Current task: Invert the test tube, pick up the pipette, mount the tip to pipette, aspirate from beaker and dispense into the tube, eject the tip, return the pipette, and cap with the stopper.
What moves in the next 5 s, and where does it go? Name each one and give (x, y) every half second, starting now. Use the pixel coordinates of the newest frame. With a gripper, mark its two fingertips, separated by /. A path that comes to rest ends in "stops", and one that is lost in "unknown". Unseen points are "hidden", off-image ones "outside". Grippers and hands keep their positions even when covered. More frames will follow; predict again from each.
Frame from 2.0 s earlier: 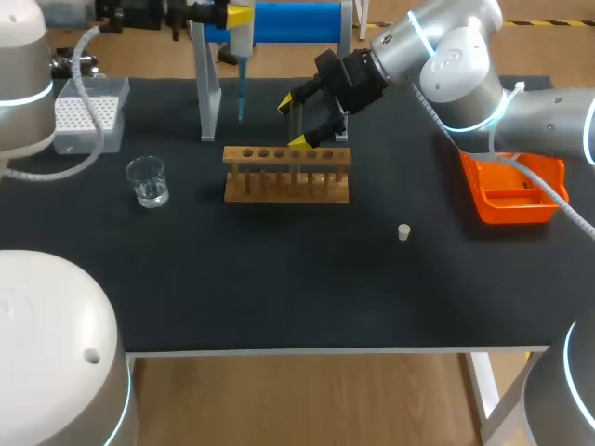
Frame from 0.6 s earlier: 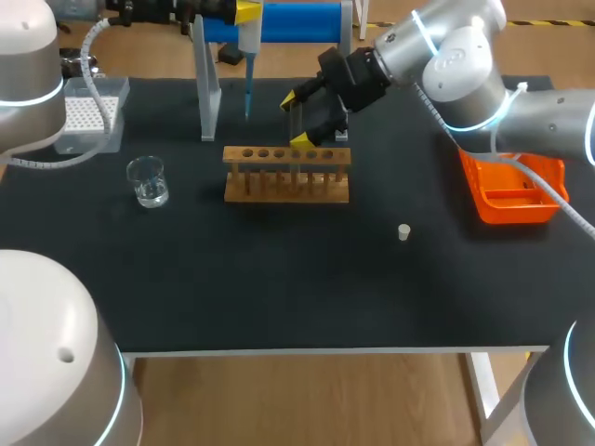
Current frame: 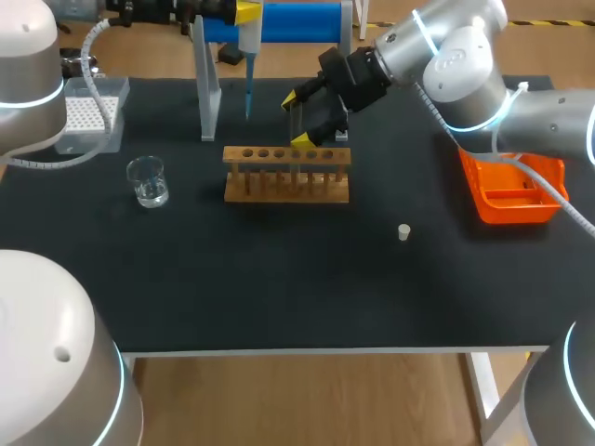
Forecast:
white pipette with blue tip: (250, 29) (267, 20) (283, 11) (297, 4) (301, 8) (303, 11) (300, 16) (297, 18) (297, 15) (296, 17) (295, 20)
robot's left gripper: outside/(261, 6) outside/(271, 0) outside outside outside outside outside outside outside outside outside

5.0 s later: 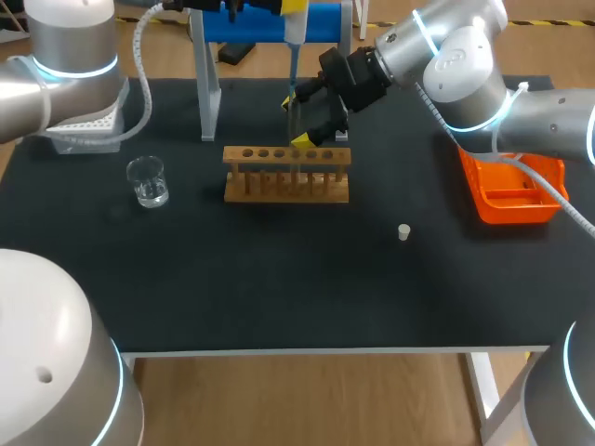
white pipette with blue tip: (295, 20) (296, 24) (297, 30) (299, 34) (300, 37) (299, 39) (298, 41) stops
robot's left gripper: outside outside/(309, 3) (309, 0)/(309, 11) (310, 6)/(309, 15) (313, 7)/(312, 17) (310, 9)/(310, 18) (309, 12)/(309, 21) (309, 14)/(308, 24) stops

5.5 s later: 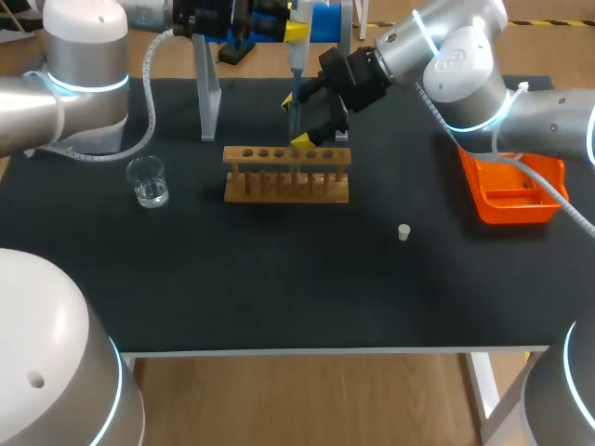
robot's right gripper: (291, 145)/(282, 113) (306, 142)/(297, 108) (327, 119)/(319, 83) (364, 84)/(365, 45) (380, 62)/(387, 20) (383, 49)/(385, 35) (365, 10)/(365, 10) outside outside outside outside

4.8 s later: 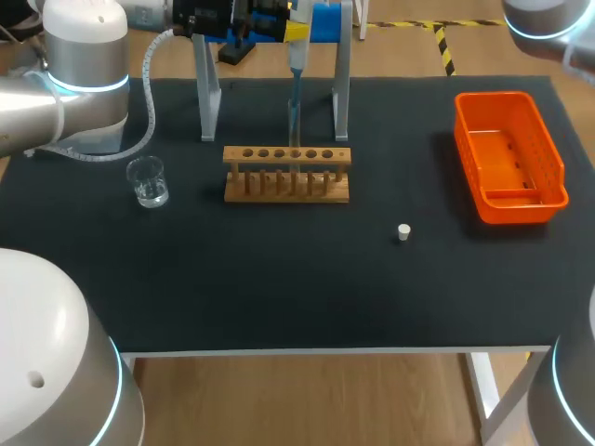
robot's right gripper: outside outside outside outside outside outside outside outside (351, 10)/outside (385, 90)/(376, 50) (359, 129)/(350, 90)

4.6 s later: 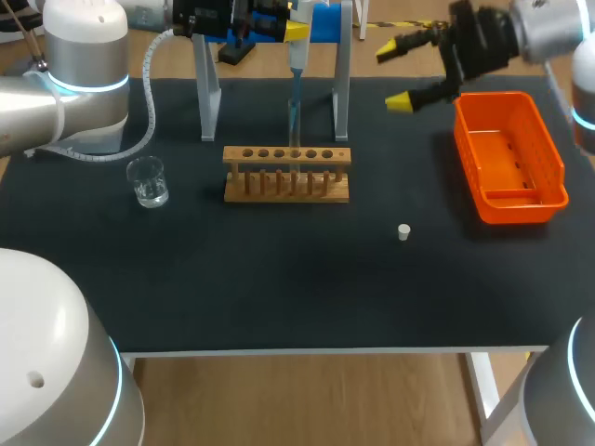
white pipette with blue tip: (298, 46) (298, 46) (298, 46) (298, 46) (298, 46) (298, 46) (298, 46) (298, 46) (299, 43) (303, 33) (305, 27)
robot's left gripper: (310, 17)/(309, 27) (310, 17)/(309, 27) (310, 17)/(309, 27) (310, 17)/(309, 27) (310, 17)/(309, 27) (310, 17)/(309, 27) (310, 17)/(309, 27) (310, 17)/(309, 27) (311, 14)/(311, 24) (315, 4)/(315, 14) outside/(318, 7)
robot's right gripper: (382, 103)/(373, 63) (352, 132)/(344, 93) (318, 140)/(310, 105) (296, 143)/(289, 112) (285, 144)/(279, 114) stops

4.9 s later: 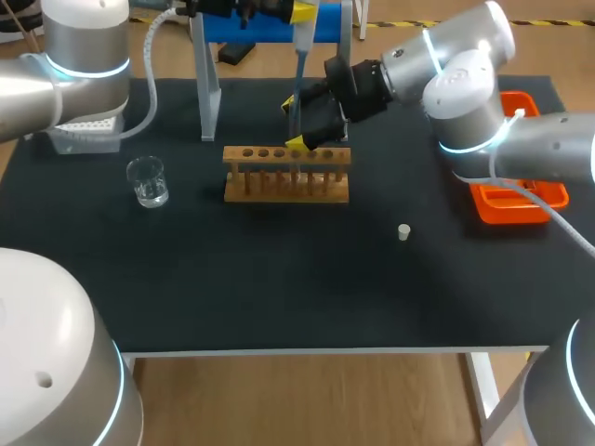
white pipette with blue tip: (305, 28) (307, 23) (308, 21) (309, 19) (309, 17) (294, 16) (280, 16) (249, 60) (257, 104) (272, 121) (282, 122)
robot's left gripper: outside/(317, 8) outside/(321, 3) outside/(323, 0) outside outside outside outside (256, 24)/(257, 35) (265, 82)/(265, 94) (299, 100)/(299, 111) (314, 102)/(314, 113)

